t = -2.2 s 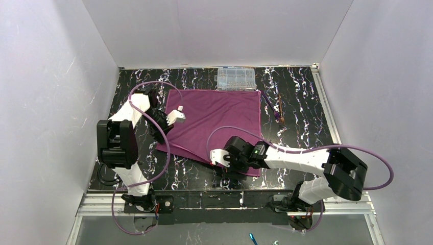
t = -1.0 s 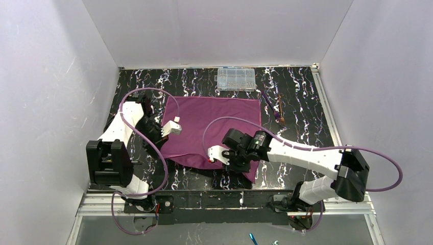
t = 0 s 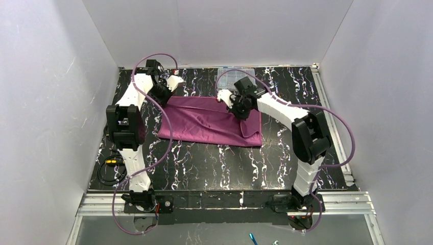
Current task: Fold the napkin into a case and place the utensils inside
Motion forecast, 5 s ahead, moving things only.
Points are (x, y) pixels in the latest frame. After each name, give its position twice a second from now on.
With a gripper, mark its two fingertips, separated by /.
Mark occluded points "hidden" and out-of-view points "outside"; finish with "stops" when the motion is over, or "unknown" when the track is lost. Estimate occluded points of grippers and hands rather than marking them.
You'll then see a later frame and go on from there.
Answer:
left gripper: (163, 105)/(166, 104) (169, 103)/(172, 102) (169, 100)/(172, 100) (169, 98)/(172, 97) (170, 99)/(174, 98) (171, 101)/(176, 100) (174, 110)/(181, 111) (191, 125)/(197, 127) (194, 131)/(200, 133) (187, 131)/(194, 133) (181, 131)/(187, 133)
right gripper: (240, 119)/(244, 119) (234, 111)/(238, 111) (235, 109)/(239, 109) (236, 107)/(239, 107) (239, 104)/(243, 104) (242, 102)/(247, 102) (242, 111)/(246, 111) (233, 129)/(237, 130) (230, 136)/(234, 137) (231, 137)/(235, 138) (233, 138)/(238, 138)

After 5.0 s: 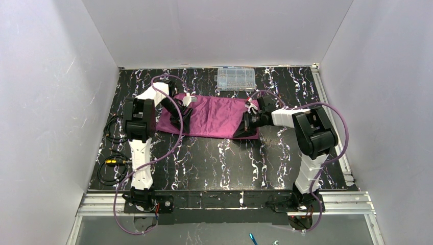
left gripper: (181, 131)/(187, 133) (181, 131)/(187, 133) (181, 131)/(187, 133) (181, 131)/(187, 133) (181, 131)/(187, 133) (180, 131)/(187, 133) (186, 128)/(192, 131) (182, 128)/(189, 130) (169, 129)/(176, 132) (159, 129)/(165, 132) (152, 128)/(158, 130)
right gripper: (233, 137)/(237, 138) (245, 140)/(250, 141) (250, 136)/(254, 137) (253, 141)/(257, 143) (250, 134)/(254, 135) (250, 135)/(254, 136) (251, 142)/(255, 143) stops

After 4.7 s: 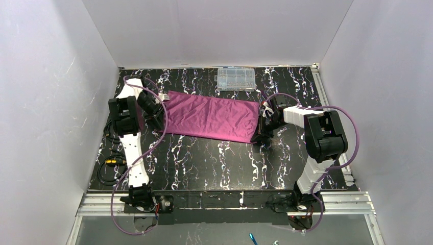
purple cloth napkin: (210, 118) (210, 118) (210, 118) (210, 118) (211, 118) (212, 117) (208, 117) (203, 117) (199, 117) stops
left gripper: (155, 128)/(161, 131) (150, 127)/(155, 130) (154, 127)/(159, 129) (159, 127)/(163, 129) (158, 127)/(162, 129) (155, 129)/(159, 131) (158, 131)/(162, 133) (161, 133)/(165, 134) stops
right gripper: (251, 142)/(255, 143) (251, 142)/(255, 143) (252, 144)/(258, 147) (254, 145)/(260, 152) (255, 142)/(260, 147) (258, 141)/(261, 144) (235, 132)/(238, 134) (210, 122)/(213, 123) (187, 119)/(190, 120) (177, 121)/(180, 122) (173, 125)/(176, 126)

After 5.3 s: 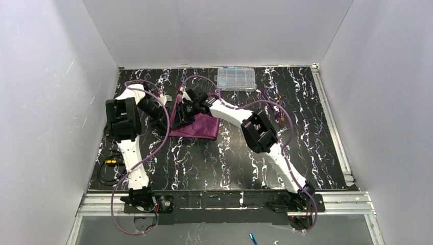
purple cloth napkin: (196, 116) (196, 116) (196, 116) (196, 116) (196, 116) (199, 116) (204, 119) stops
left gripper: (162, 134)/(166, 135) (152, 120)/(158, 121) (168, 120)/(174, 122) (167, 125)/(172, 127) (168, 128)/(172, 129) (170, 130)/(174, 130) (171, 126)/(175, 127) (172, 112)/(178, 114) (185, 127)/(192, 129) stops
right gripper: (171, 128)/(175, 129) (192, 96)/(197, 97) (216, 99)/(221, 99) (218, 103)/(221, 103) (211, 98)/(215, 99) (217, 104)/(220, 105) (224, 111)/(227, 113) (223, 102)/(227, 104) (227, 113)/(231, 114) (225, 115)/(229, 117) (207, 128)/(210, 129)

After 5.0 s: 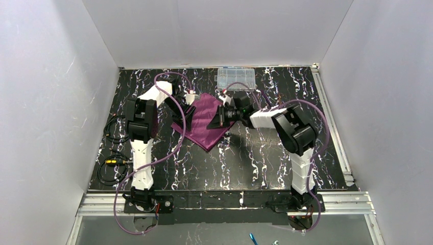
left gripper: (183, 128)/(190, 131) (183, 128)/(190, 131) (183, 128)/(190, 131) (183, 128)/(190, 131) (183, 128)/(190, 131) (183, 113)/(190, 116) (188, 105)/(196, 107) (193, 100)/(200, 101) (200, 103)/(206, 105) stops
right gripper: (206, 127)/(210, 129) (209, 138)/(212, 139) (208, 148)/(211, 149) (214, 125)/(217, 126) (227, 121)/(230, 122) (225, 116)/(228, 117) (214, 126)/(217, 127) (209, 135)/(212, 136) (215, 132)/(218, 133) (226, 136)/(229, 137) (230, 134)/(234, 135)

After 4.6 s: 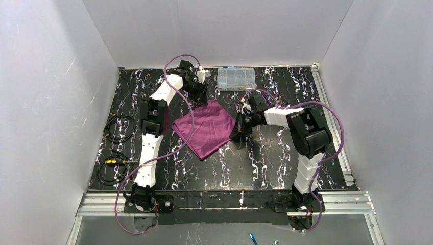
left gripper: (201, 104)/(207, 106) (200, 104)/(205, 106) (199, 104)/(203, 106) (197, 106)/(201, 108) (199, 105)/(203, 107) (200, 103)/(205, 104) (201, 104)/(205, 105) (201, 103)/(204, 105) (202, 104)/(204, 105) (203, 118)/(205, 119) (205, 130)/(207, 132)
right gripper: (229, 137)/(233, 139) (231, 133)/(234, 134) (232, 128)/(235, 129) (232, 125)/(235, 126) (226, 127)/(230, 128) (222, 129)/(225, 130) (221, 131)/(225, 131) (221, 131)/(225, 131) (221, 130)/(225, 131) (223, 126)/(227, 127) (226, 119)/(230, 120)

